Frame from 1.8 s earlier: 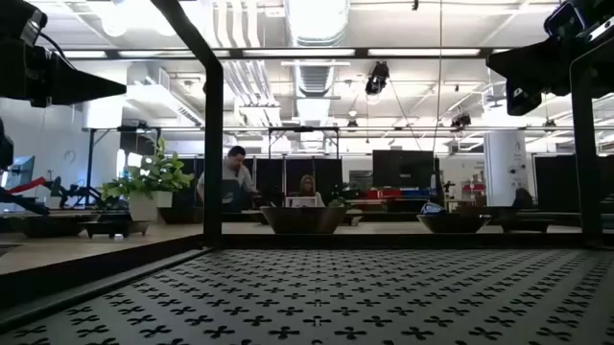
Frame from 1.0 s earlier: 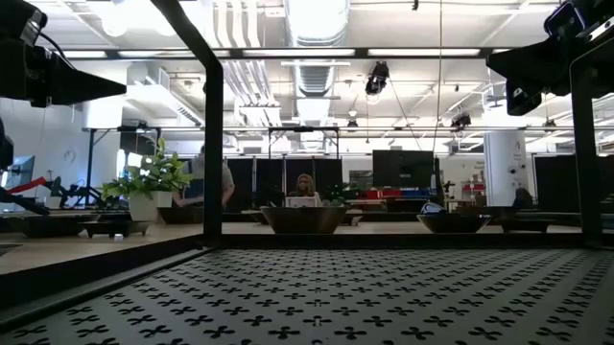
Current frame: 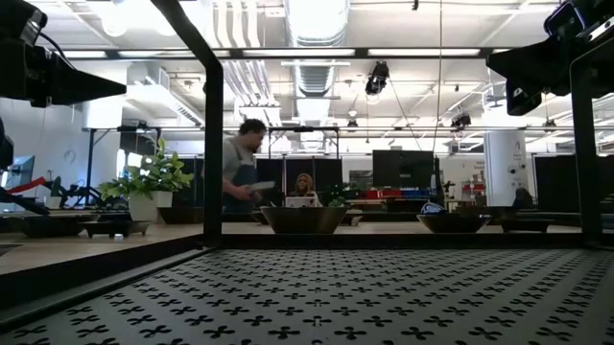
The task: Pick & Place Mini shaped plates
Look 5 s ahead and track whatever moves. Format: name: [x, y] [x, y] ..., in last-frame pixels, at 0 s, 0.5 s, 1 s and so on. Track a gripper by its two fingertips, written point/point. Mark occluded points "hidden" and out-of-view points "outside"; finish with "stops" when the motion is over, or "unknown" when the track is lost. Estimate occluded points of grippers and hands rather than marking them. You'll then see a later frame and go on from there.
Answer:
robot's left gripper: [124, 90]/[124, 90] [124, 90]/[124, 90] [124, 90]/[124, 90] [124, 90]/[124, 90] [123, 90]/[123, 90] [124, 90]/[124, 90] [124, 90]/[124, 90] [123, 88]/[123, 88] [122, 67]/[122, 67] [125, 64]/[125, 64] [132, 64]/[132, 64]
robot's right gripper: [487, 61]/[487, 61] [487, 61]/[487, 61] [487, 61]/[487, 61] [487, 61]/[487, 61] [487, 59]/[487, 59] [487, 55]/[487, 55] [487, 49]/[487, 50] [488, 42]/[488, 42] stops

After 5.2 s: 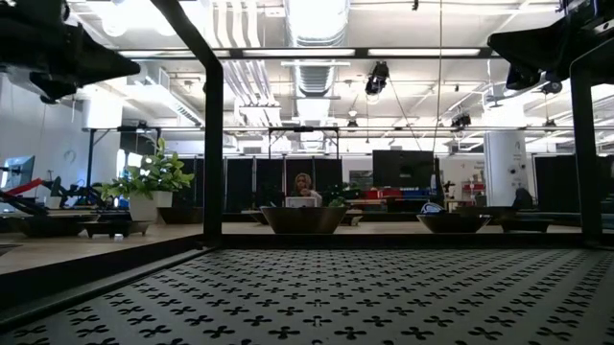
robot's left gripper: [143, 73]/[143, 73] [165, 98]/[165, 98] [174, 114]/[174, 114] [177, 146]/[177, 146] [185, 155]/[186, 155] [193, 160]/[198, 159] [189, 176]/[195, 176] [191, 188]/[198, 188] [192, 190]/[198, 191] [196, 196]/[203, 196] [194, 204]/[201, 204]

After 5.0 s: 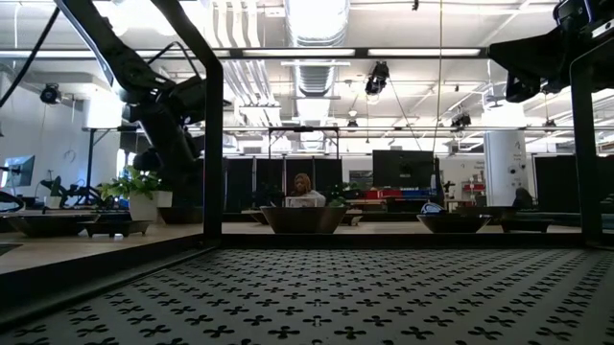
black hexagonal bowl: [183, 215] [183, 215] [183, 215] [181, 215] [180, 215] [179, 215] [179, 215] [176, 215] [178, 215] [185, 210] [194, 195]
robot's left gripper: [194, 204]/[201, 204] [190, 209]/[196, 210] [187, 210]/[194, 212] [187, 211]/[193, 212] [181, 213]/[188, 215] [181, 213]/[187, 215] [182, 212]/[188, 214] [184, 213]/[185, 213] [191, 211]/[191, 211] [198, 200]/[198, 200] [204, 188]/[204, 188]

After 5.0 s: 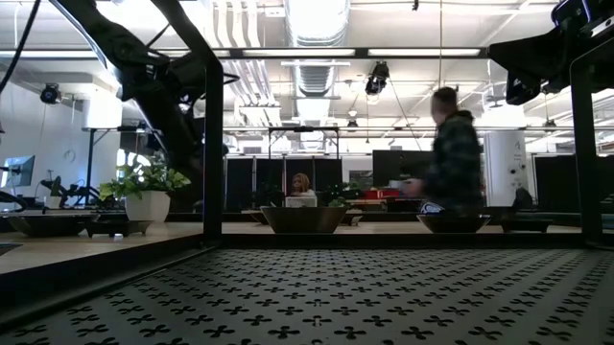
black hexagonal bowl: [194, 195] [206, 169] [232, 132] [265, 92] [298, 54] [335, 48] [371, 43] [379, 65] [355, 94] [315, 144] [353, 129]
robot's left gripper: [204, 188]/[204, 188] [211, 165]/[211, 165] [240, 130]/[240, 130] [264, 65]/[264, 65] [296, 38]/[296, 38] [317, 15]/[317, 15] outside [350, 2]/[350, 2] [326, 25]/[326, 25] [283, 77]/[283, 77] [327, 67]/[327, 67]

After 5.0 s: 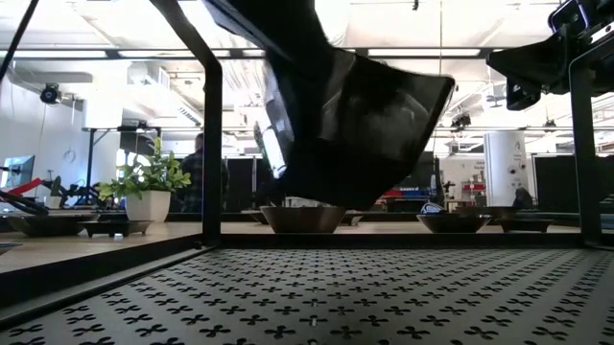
black hexagonal bowl: [353, 129] [400, 129] [419, 166] [420, 195] [417, 202] [413, 212] [411, 221] [410, 230] stops
robot's left gripper: [327, 67]/[327, 67] [371, 83]/[371, 83] [404, 141]/[404, 141] [400, 157]/[400, 157] [397, 168]/[397, 168] [391, 175]/[392, 174] [391, 173]/[393, 172] [441, 96]/[446, 90] [419, 117]/[425, 117] [380, 149]/[385, 149] [360, 169]/[364, 171]

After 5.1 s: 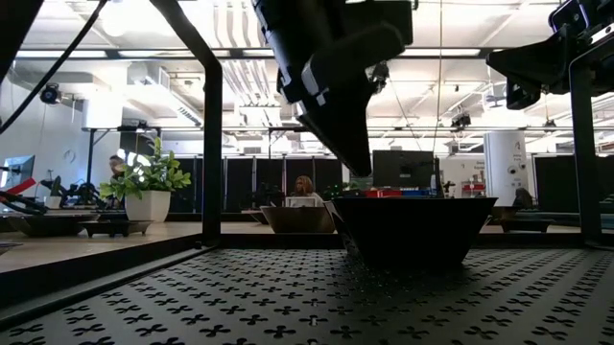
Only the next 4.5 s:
black hexagonal bowl: [410, 232] [410, 232] [422, 233] [477, 238] [511, 243] [518, 244] [518, 244] [518, 244] [501, 245] [418, 234]
robot's left gripper: [359, 171]/[363, 172] [353, 190]/[356, 192] [361, 211]/[364, 213] [391, 203]/[394, 203] [371, 196]/[372, 195] [308, 179]/[303, 173] [487, 75]/[492, 61] [450, 174]/[455, 168] [395, 200]/[396, 194] [305, 225]/[299, 219]

